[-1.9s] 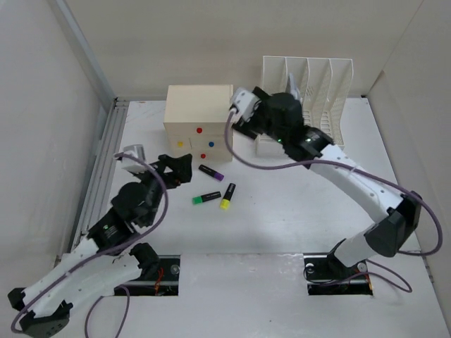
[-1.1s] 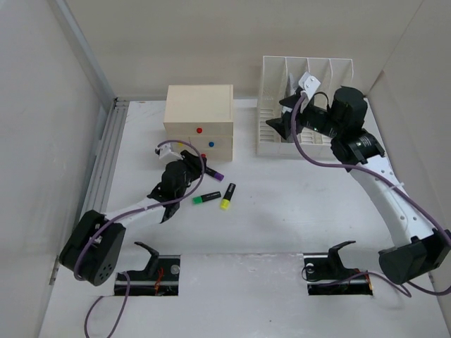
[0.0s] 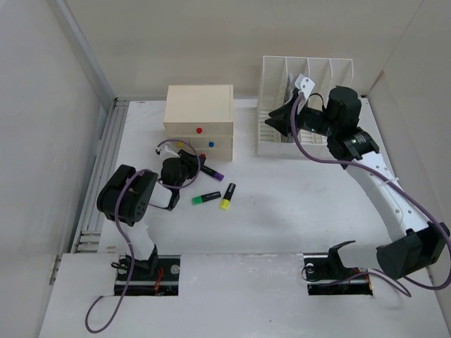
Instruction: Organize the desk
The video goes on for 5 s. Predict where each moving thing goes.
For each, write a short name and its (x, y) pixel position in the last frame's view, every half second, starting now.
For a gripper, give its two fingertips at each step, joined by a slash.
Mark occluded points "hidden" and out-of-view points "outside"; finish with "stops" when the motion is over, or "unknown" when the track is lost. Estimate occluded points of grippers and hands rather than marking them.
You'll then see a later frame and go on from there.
cream drawer with red knob: (202, 154) (202, 154) (202, 154) (202, 159) (202, 165) stops
purple-capped highlighter: (211, 173) (211, 173) (211, 173) (211, 173) (212, 184) (212, 188) (213, 192) stops
robot's left gripper: (200, 160)/(203, 157) (199, 156)/(203, 153) (200, 155)/(202, 153) (201, 164)/(203, 162) (202, 177)/(204, 175) (204, 185)/(207, 183) (208, 182)/(216, 176) (207, 180)/(216, 175) (209, 176)/(216, 173) (167, 150)/(185, 149) (139, 174)/(167, 175)
robot's right gripper: (265, 120)/(268, 114) (263, 122)/(266, 117) (263, 122)/(266, 117) (262, 123)/(265, 118) (262, 124)/(265, 119) (261, 125)/(264, 119) (264, 124)/(267, 118) (264, 124)/(267, 119) (262, 126)/(265, 121) (233, 164)/(234, 149) (216, 190)/(215, 186)

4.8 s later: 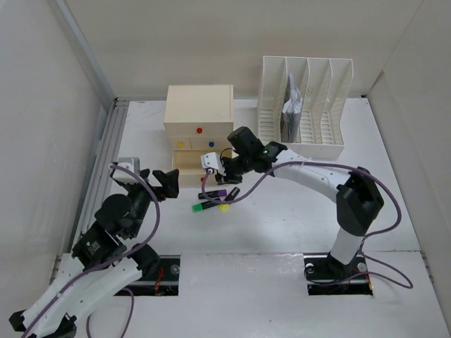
purple-capped highlighter: (213, 194) (213, 194) (212, 195) (211, 195) (208, 188) hidden hidden hidden (211, 163) stops
robot's left gripper: (148, 168)/(176, 169) (131, 173)/(158, 175) (133, 173)/(159, 176) (138, 173)/(165, 178) stops
robot's right gripper: (217, 184)/(216, 180) (216, 195)/(215, 191) (218, 196)/(216, 190) (217, 196)/(216, 190) (215, 195)/(213, 189) (213, 172)/(212, 166) (216, 166)/(217, 156) (210, 187)/(209, 183) (214, 205)/(211, 199) stops

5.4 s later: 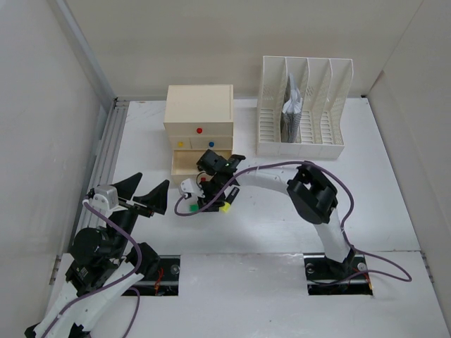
green-capped highlighter: (204, 206) (202, 207) (203, 207) (199, 173) hidden hidden (219, 171) hidden hidden hidden hidden
yellow-capped highlighter: (230, 199) (230, 199) (230, 199) (230, 199) (230, 199) (230, 199) (230, 199) (225, 192) (220, 185) (214, 178) hidden
robot's right gripper: (210, 210)/(207, 203) (208, 213)/(206, 207) (207, 208)/(207, 206) (202, 172)/(202, 169) (215, 161)/(215, 159) (212, 172)/(213, 165) (231, 204)/(227, 198) (230, 203)/(225, 196) (227, 201)/(225, 198) (214, 186)/(212, 180) (215, 162)/(216, 156)

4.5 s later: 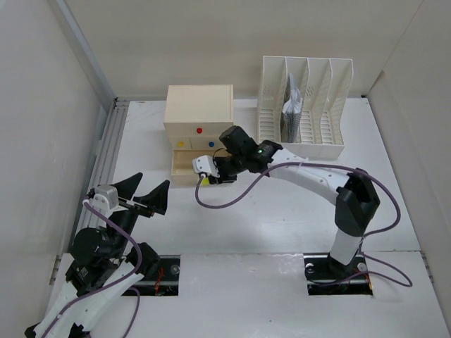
cream drawer with red knob: (203, 167) (203, 167) (203, 167) (203, 167) (203, 167) (203, 167) (202, 163) (202, 154) stops
robot's left gripper: (141, 172)/(167, 180) (141, 172)/(167, 179) (141, 172)/(167, 179) (141, 172)/(167, 179) (141, 172)/(167, 179) (141, 172)/(167, 179) (141, 172)/(167, 179) (141, 172)/(167, 179) (141, 172)/(167, 180) (139, 172)/(167, 179) (166, 146)/(196, 151)
robot's right gripper: (213, 183)/(211, 177) (216, 161)/(217, 155) (211, 162)/(211, 162) (205, 189)/(205, 189) (212, 176)/(212, 176) (213, 179)/(213, 179) (206, 169)/(206, 169) (209, 151)/(209, 151) (207, 165)/(207, 162) (223, 151)/(231, 126) (288, 119)/(316, 109)

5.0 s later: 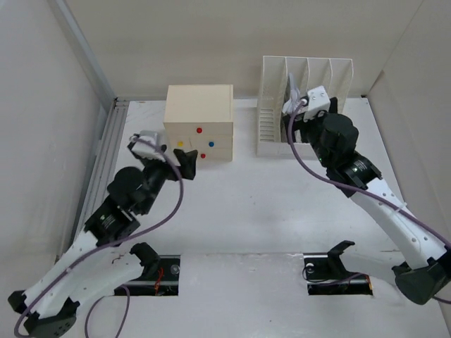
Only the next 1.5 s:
robot's left gripper: (166, 146)/(196, 151) (182, 146)/(210, 154) stops
robot's right gripper: (288, 119)/(316, 109) (316, 124)/(344, 118) stops

